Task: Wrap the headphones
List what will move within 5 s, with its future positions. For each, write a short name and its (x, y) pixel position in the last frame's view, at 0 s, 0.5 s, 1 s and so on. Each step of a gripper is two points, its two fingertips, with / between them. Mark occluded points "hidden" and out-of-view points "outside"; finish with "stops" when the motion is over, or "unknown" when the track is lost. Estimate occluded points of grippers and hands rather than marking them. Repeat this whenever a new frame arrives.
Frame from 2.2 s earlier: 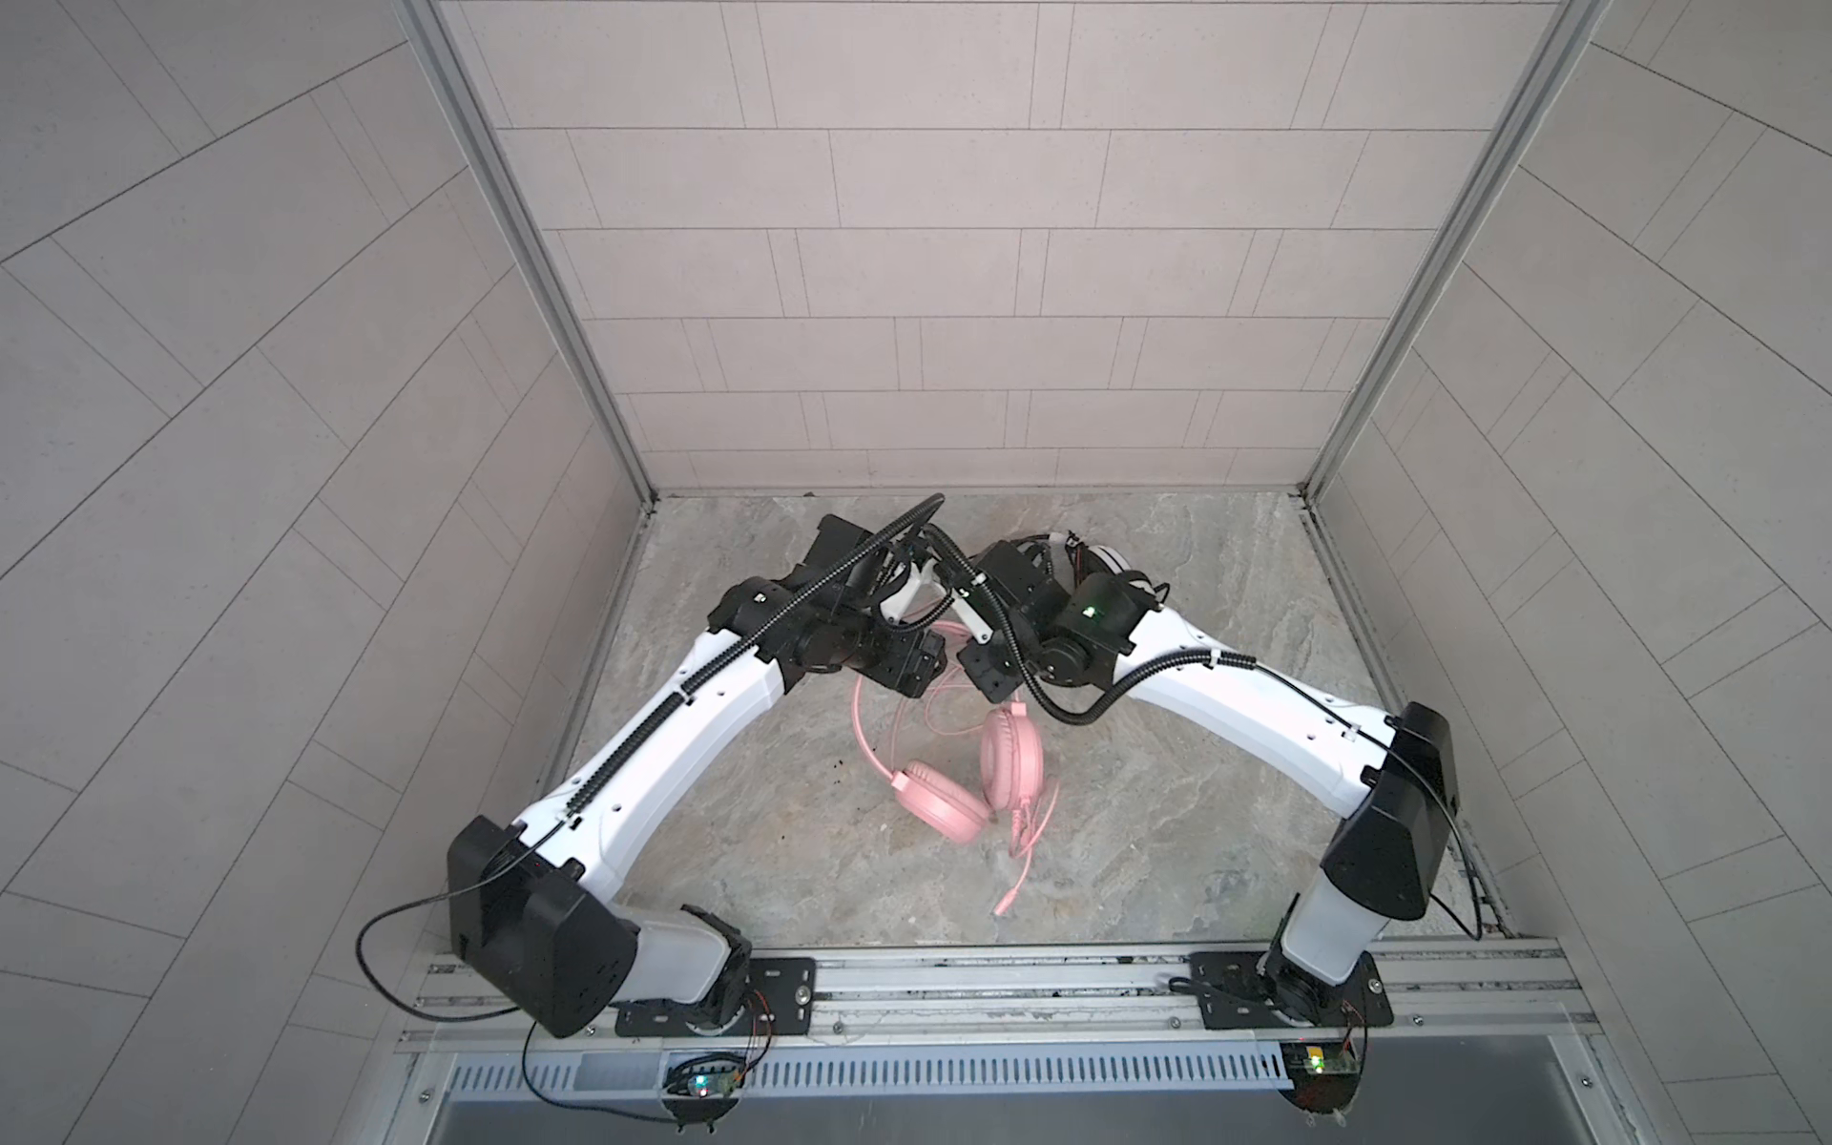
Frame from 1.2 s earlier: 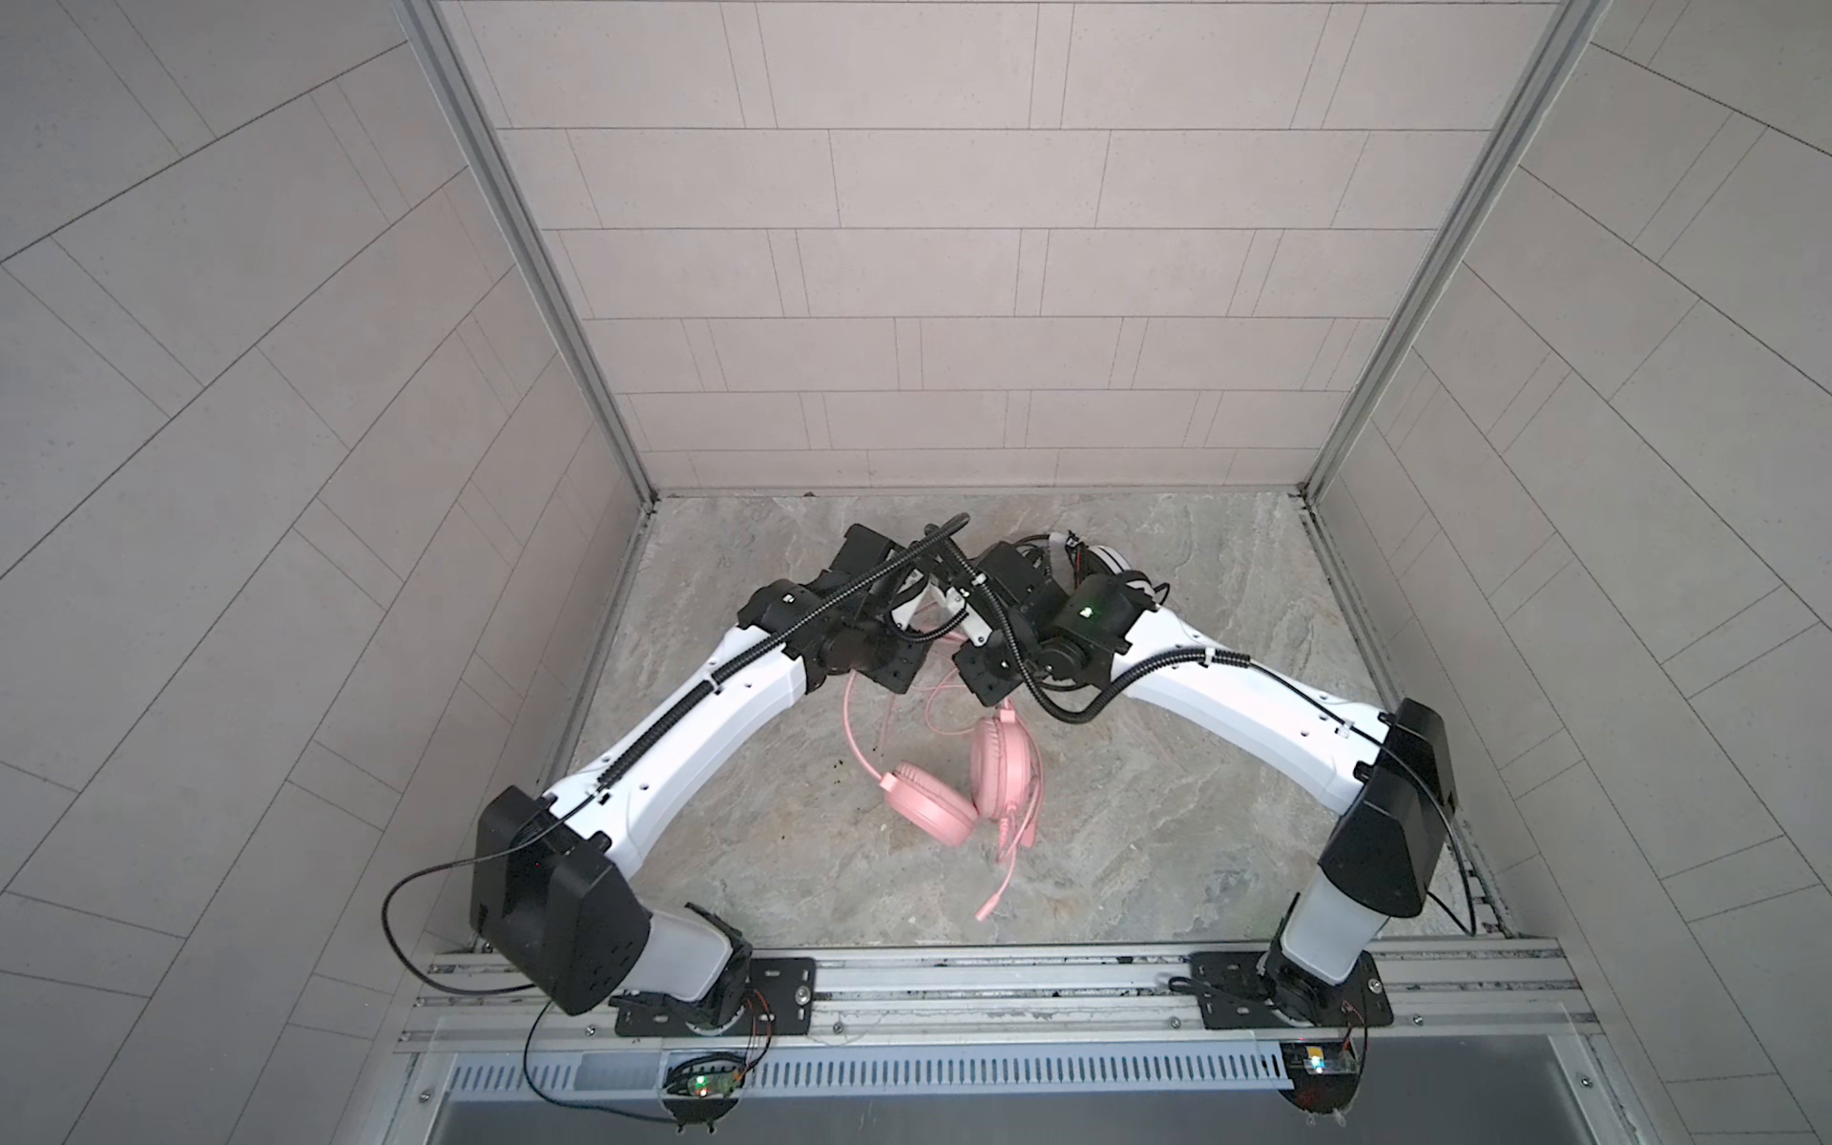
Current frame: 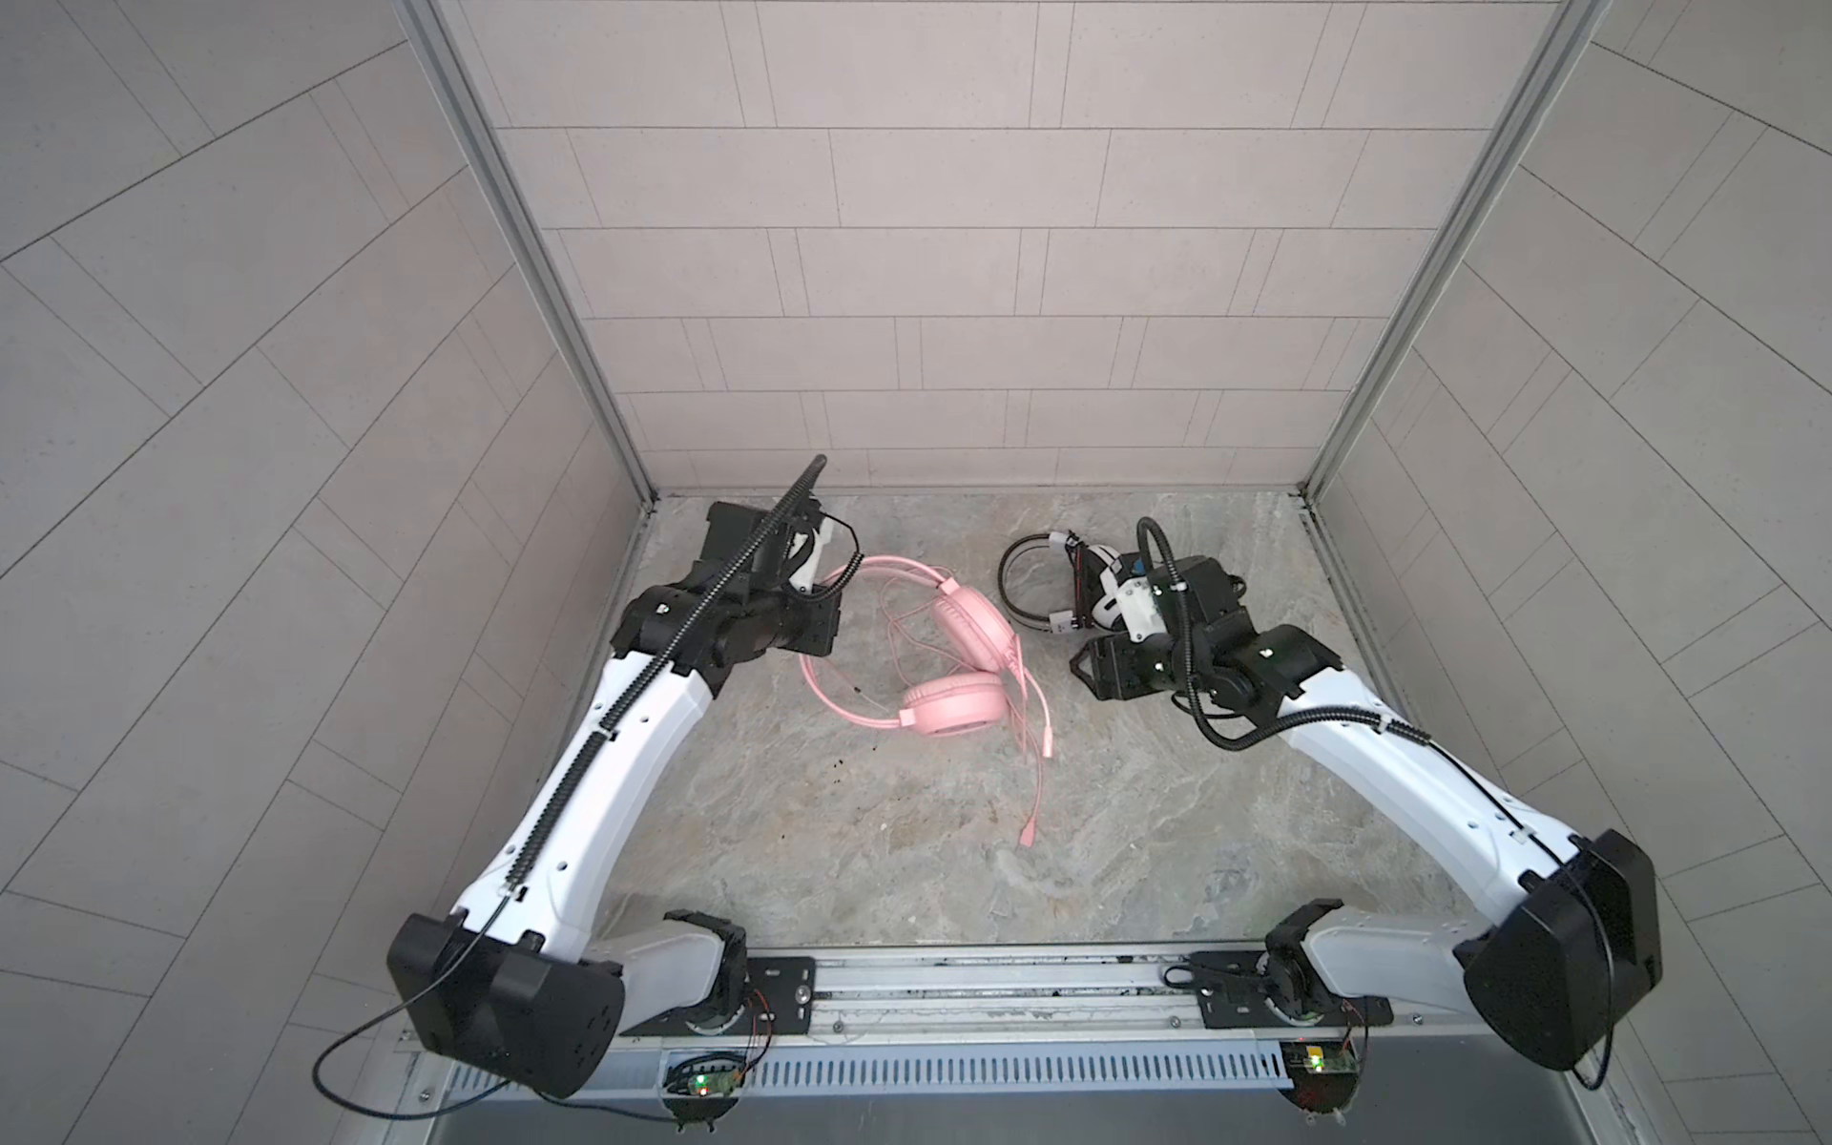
pink headphones with cable: (930, 656) (927, 635) (936, 635) (929, 640) (921, 647) (946, 673) (1001, 737) (1032, 772) (1024, 765) stops
left gripper: (819, 627)/(824, 613) (816, 604)/(821, 590) (839, 604)/(844, 593) (822, 610)/(828, 597) (807, 618)/(813, 605) (840, 633)/(847, 621) (900, 670)/(910, 657) (938, 688)/(950, 674) (938, 681)/(949, 667) (932, 678)/(944, 664) (945, 664)/(955, 650)
right gripper: (1068, 661)/(1082, 681) (1025, 698)/(1033, 716) (1008, 701)/(1016, 716) (1068, 653)/(1074, 663) (1148, 616)/(1154, 625) (1136, 610)/(1142, 619) (1115, 605)/(1121, 613) (1080, 611)/(1086, 620) (1046, 626)/(1051, 634) (1045, 628)/(1051, 637) (1029, 647)/(1033, 657)

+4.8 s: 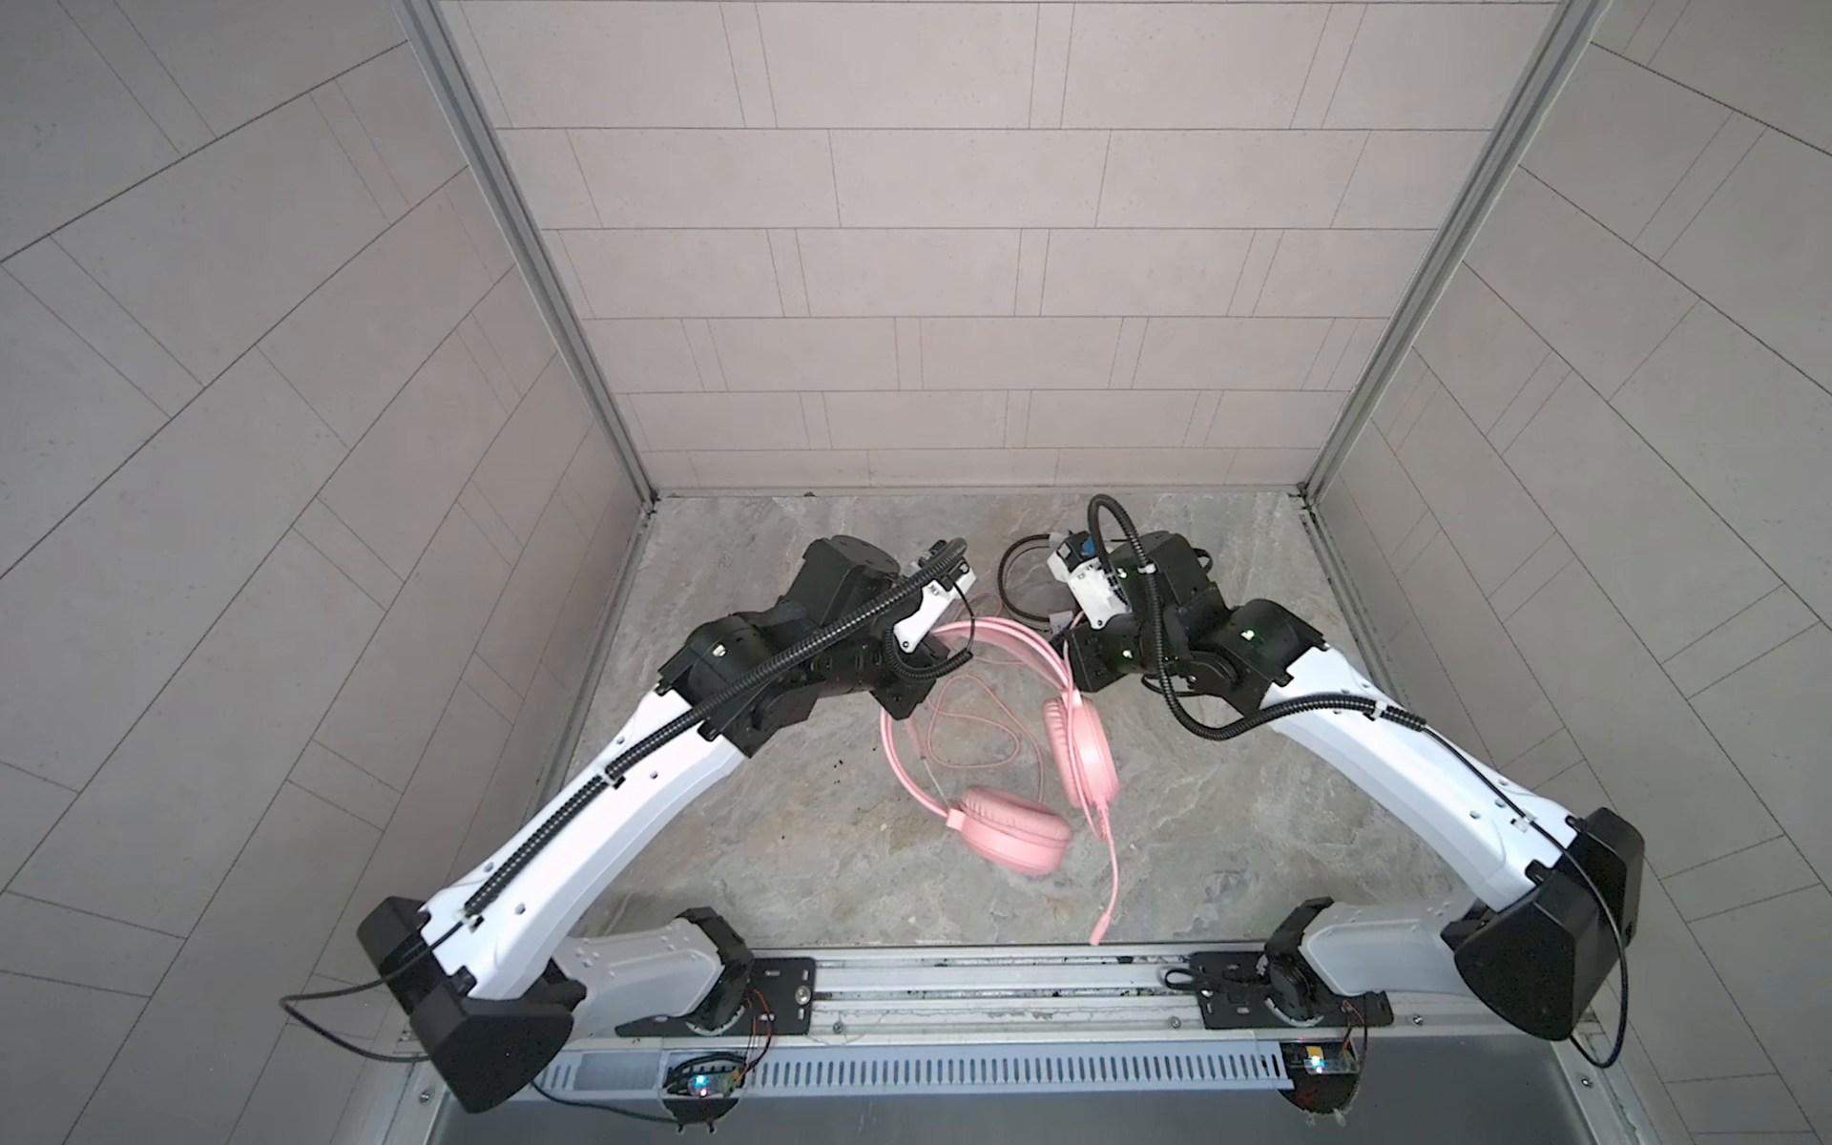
pink headphones with cable: (1008, 759) (1036, 759) (1041, 686) (1027, 627) (1005, 577) (957, 534) (916, 521) (938, 581) (956, 642) (969, 712) (983, 747)
left gripper: (936, 673)/(948, 658) (959, 650)/(967, 638) (954, 605)/(961, 593) (941, 567)/(944, 556) (917, 541)/(920, 532) (868, 549)/(868, 537) (830, 575)/(827, 561) (851, 611)/(853, 597) (867, 646)/(874, 632) (884, 669)/(893, 654) (903, 670)/(912, 658)
right gripper: (1050, 635)/(1056, 644) (996, 664)/(999, 676) (960, 648)/(963, 657) (948, 617)/(951, 625) (945, 603)/(948, 611) (951, 675)/(955, 683) (962, 750)/(967, 759) (1029, 731)/(1035, 740) (1062, 708)/(1067, 717) (1065, 644)/(1071, 653) (1063, 608)/(1068, 617)

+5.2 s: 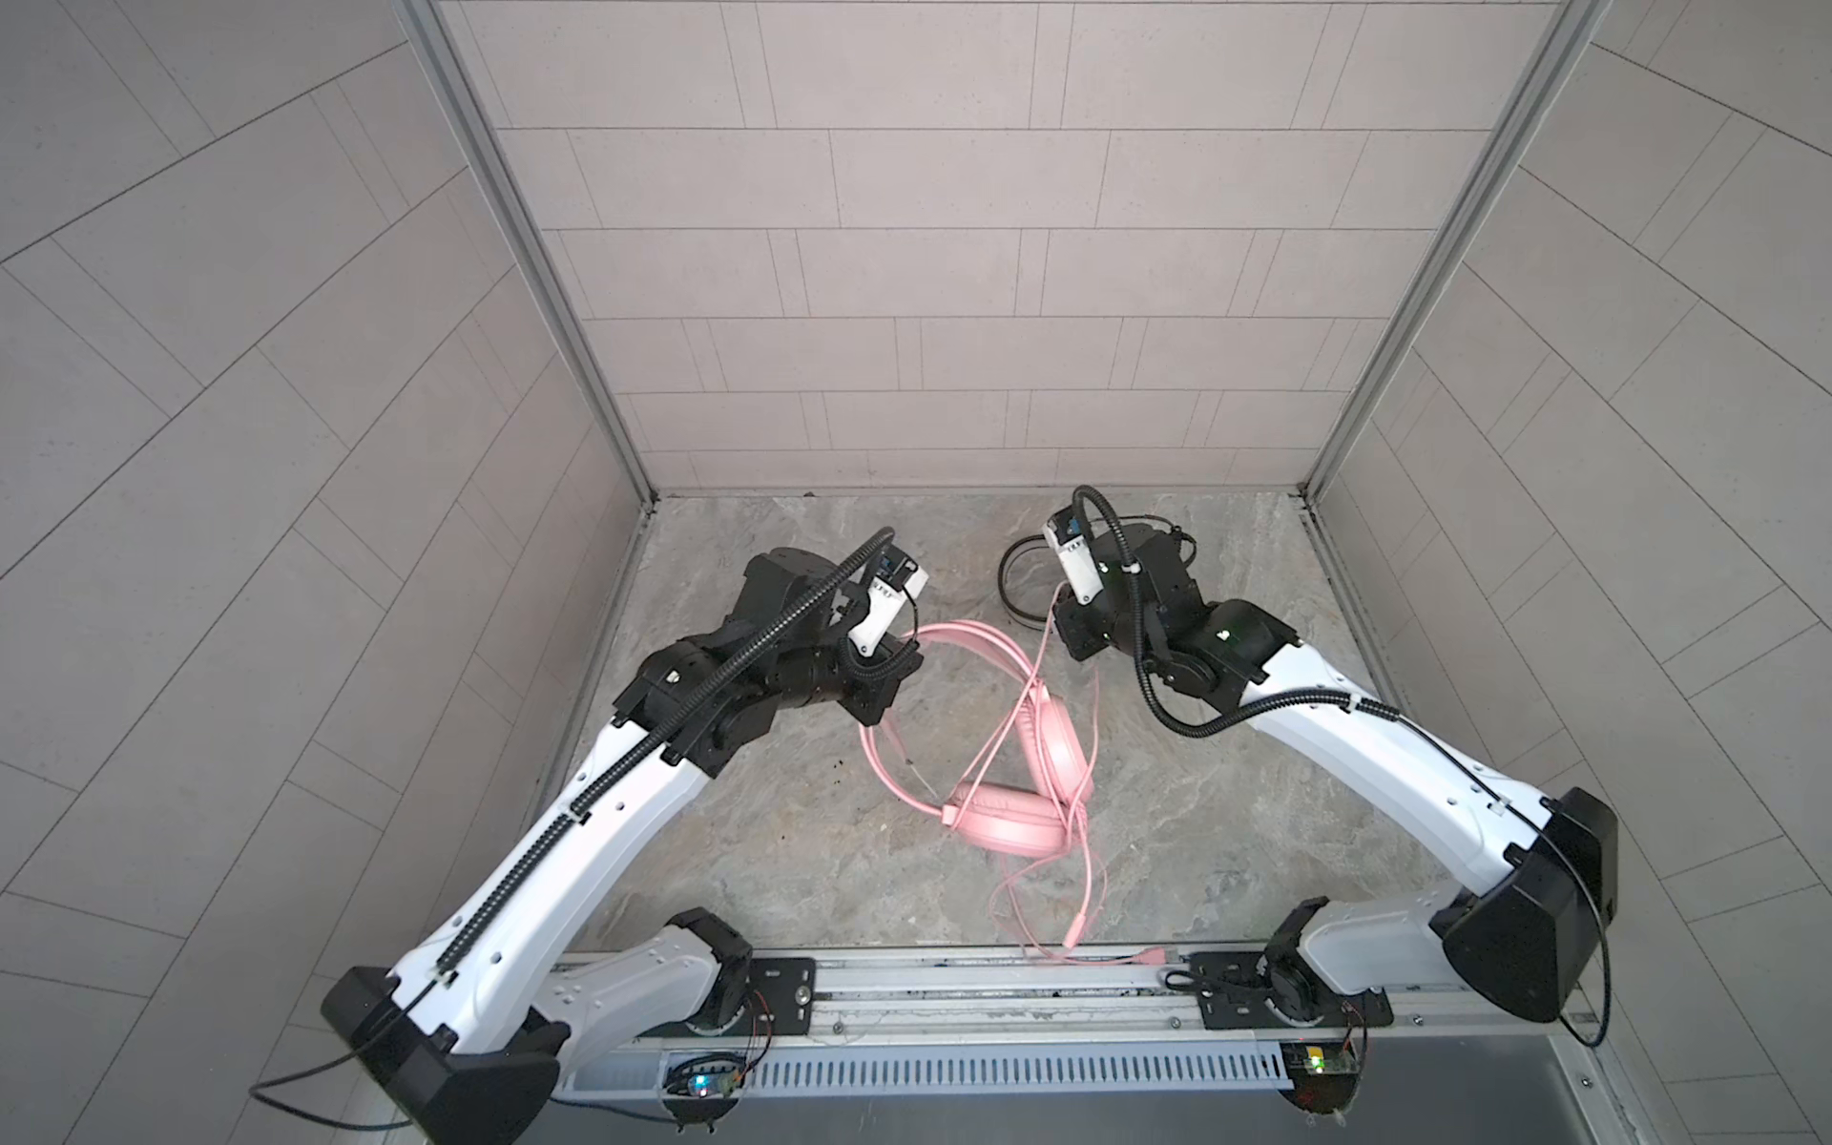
pink headphones with cable: (988, 750) (990, 644) (970, 587) (913, 507) (863, 475) (832, 464) (808, 459) (803, 473) (816, 479) (859, 498) (915, 612)
left gripper: (910, 667)/(919, 656) (905, 595)/(907, 584) (890, 550)/(890, 538) (839, 489)/(836, 478) (794, 485)/(788, 474) (754, 495)/(746, 484) (733, 528)/(728, 517) (738, 535)/(732, 524) (754, 537)/(749, 525) (790, 547)/(787, 532) (849, 608)/(853, 595)
right gripper: (1053, 607)/(1059, 615) (1073, 575)/(1079, 584) (1076, 593)/(1082, 601) (1073, 627)/(1079, 635) (1076, 672)/(1081, 681) (1054, 702)/(1060, 711) (1044, 759)/(1049, 767) (1051, 777)/(1056, 785) (999, 803)/(1005, 812) (970, 799)/(976, 807) (1059, 748)/(1066, 755)

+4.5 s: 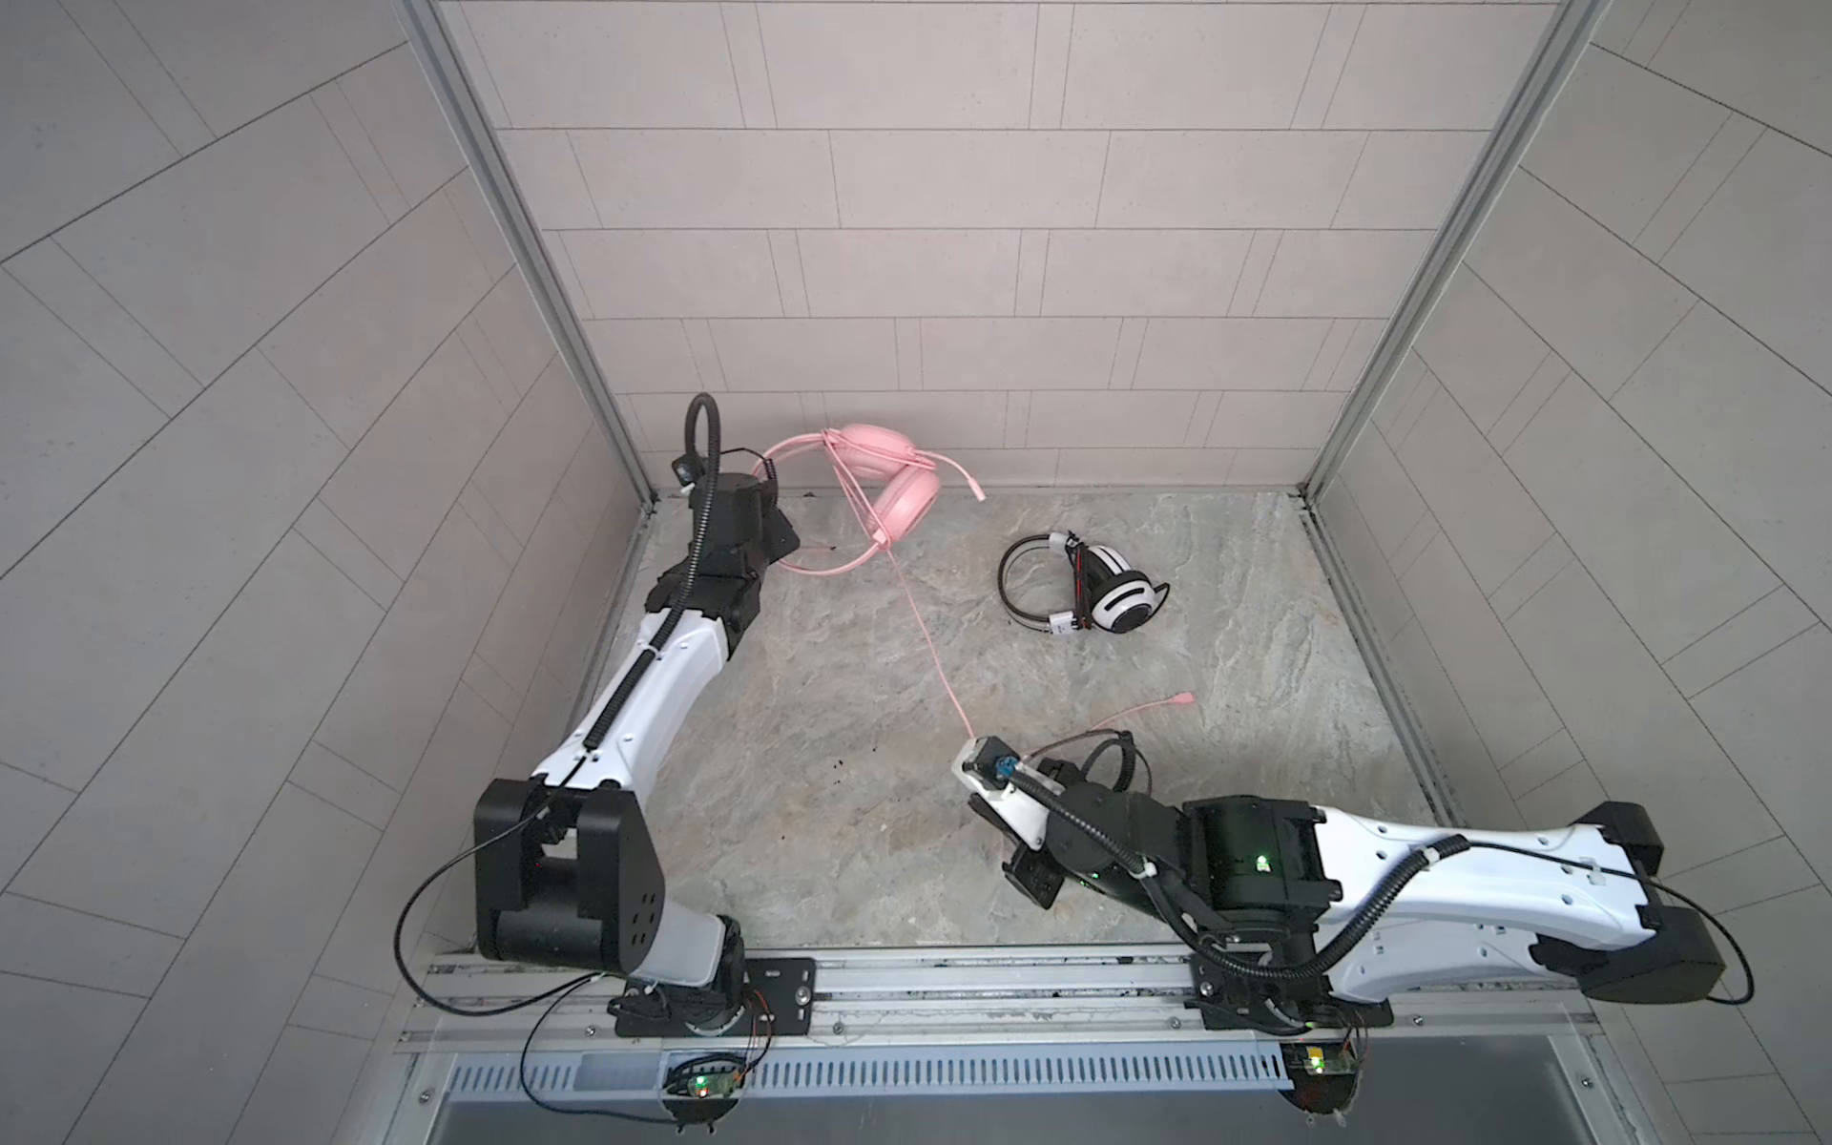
pink headphones with cable: (859, 498) (915, 612) (971, 726) (978, 760) (990, 776) (1005, 747) (1019, 718) (1021, 700) (1018, 654) (996, 586) (939, 550)
left gripper: (790, 547)/(787, 532) (849, 608)/(853, 595) (908, 670)/(919, 659) (919, 683)/(929, 672) (939, 676)/(947, 665) (953, 652)/(958, 641) (965, 635)/(967, 627) (965, 621)/(967, 613) (954, 596)/(955, 585) (923, 567)/(921, 555) (850, 558)/(844, 547)
right gripper: (970, 799)/(976, 807) (1059, 748)/(1066, 755) (1147, 697)/(1156, 703) (1143, 655)/(1151, 661) (1121, 654)/(1127, 662) (1089, 656)/(1095, 665) (1052, 649)/(1058, 658) (1004, 660)/(1008, 668) (972, 681)/(975, 690) (956, 705)/(959, 714) (962, 736)/(965, 744)

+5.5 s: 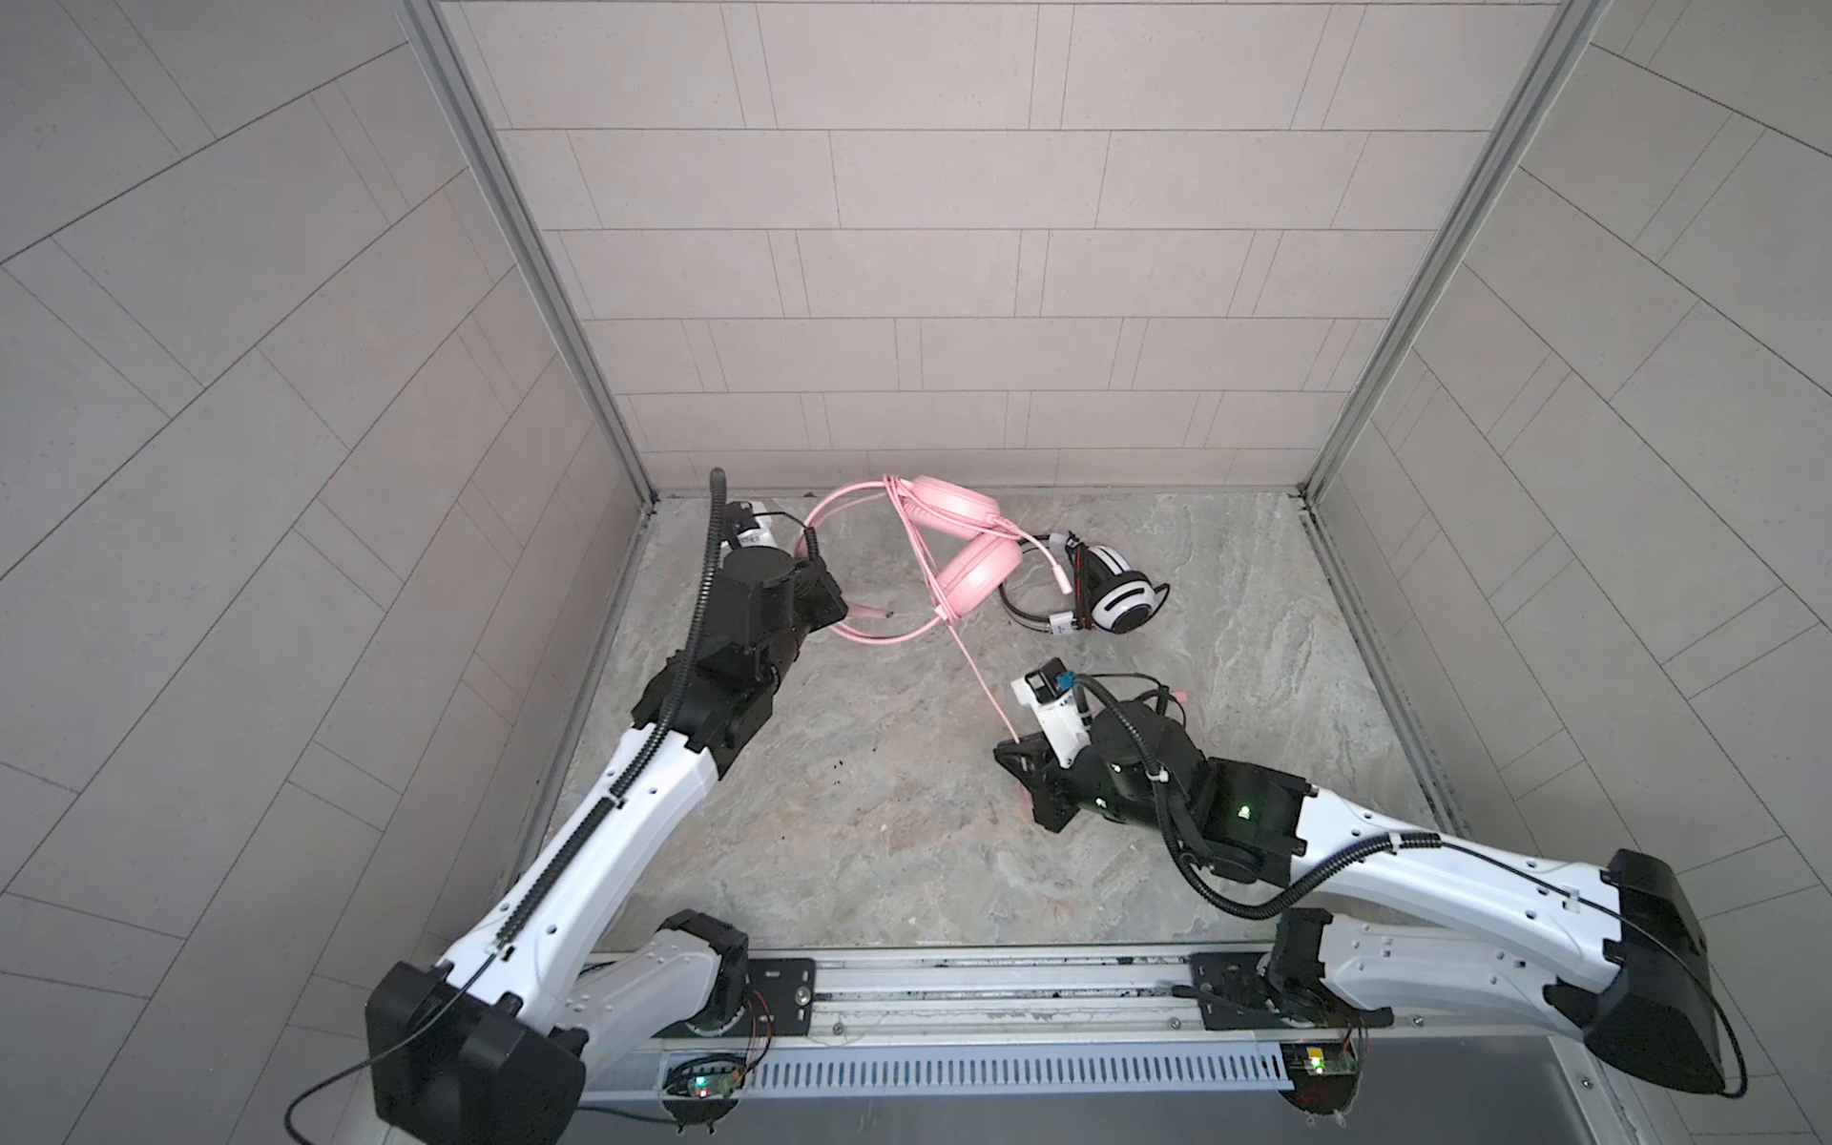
pink headphones with cable: (919, 558) (937, 591) (955, 648) (966, 685) (970, 723) (969, 717) (974, 666) (986, 630) (982, 602) (954, 568) (908, 542)
left gripper: (839, 607)/(833, 593) (851, 625)/(852, 610) (867, 655)/(874, 641) (882, 677)/(891, 663) (893, 684)/(904, 669) (893, 663)/(904, 647) (891, 614)/(899, 599) (897, 587)/(900, 577) (891, 567)/(893, 558) (863, 559)/(863, 548) (824, 570)/(822, 557)
right gripper: (993, 747)/(996, 756) (1003, 731)/(1006, 740) (1011, 724)/(1015, 733) (1026, 717)/(1032, 726) (1038, 693)/(1044, 703) (1065, 716)/(1072, 728) (1061, 765)/(1069, 776) (988, 775)/(992, 785) (935, 779)/(938, 788) (942, 794)/(945, 803) (964, 797)/(969, 805)

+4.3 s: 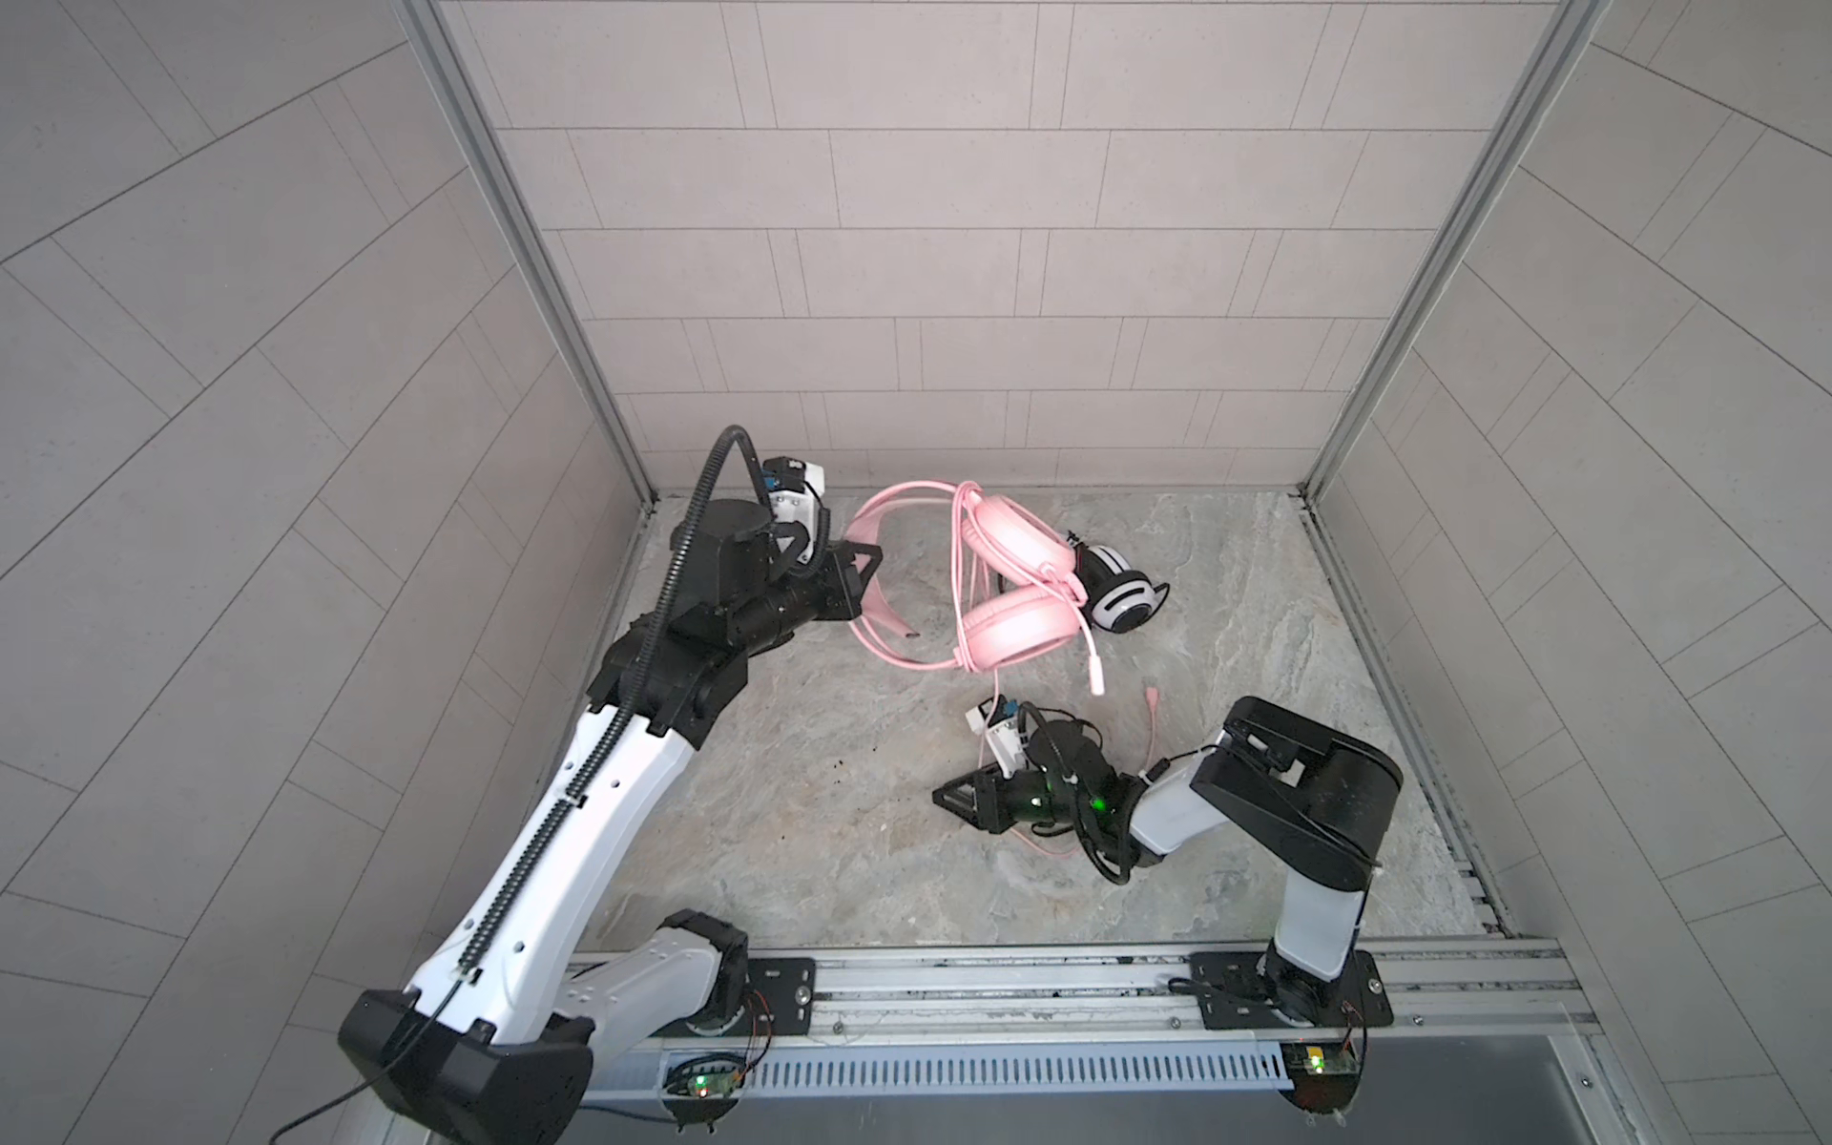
pink headphones with cable: (973, 578) (926, 552) (880, 526) (872, 536) (903, 583) (948, 638) (980, 677) (1004, 707) (1019, 729) stops
left gripper: (879, 555)/(879, 544) (840, 566)/(839, 553) (801, 576)/(798, 562) (793, 588)/(790, 573) (822, 615)/(823, 601) (864, 646)/(871, 632) (894, 662)/(903, 648) (917, 669)/(929, 655) (949, 666)/(958, 654) (967, 662)/(976, 651) (977, 647)/(981, 636)
right gripper: (933, 793)/(936, 801) (955, 796)/(959, 804) (977, 798)/(983, 807) (993, 774)/(999, 782) (1015, 733)/(1020, 741) (1048, 716)/(1053, 724) (1070, 711)/(1076, 720) (1062, 661)/(1068, 670) (1064, 640)/(1070, 648) (1065, 635)/(1071, 643) (1067, 657)/(1073, 665)

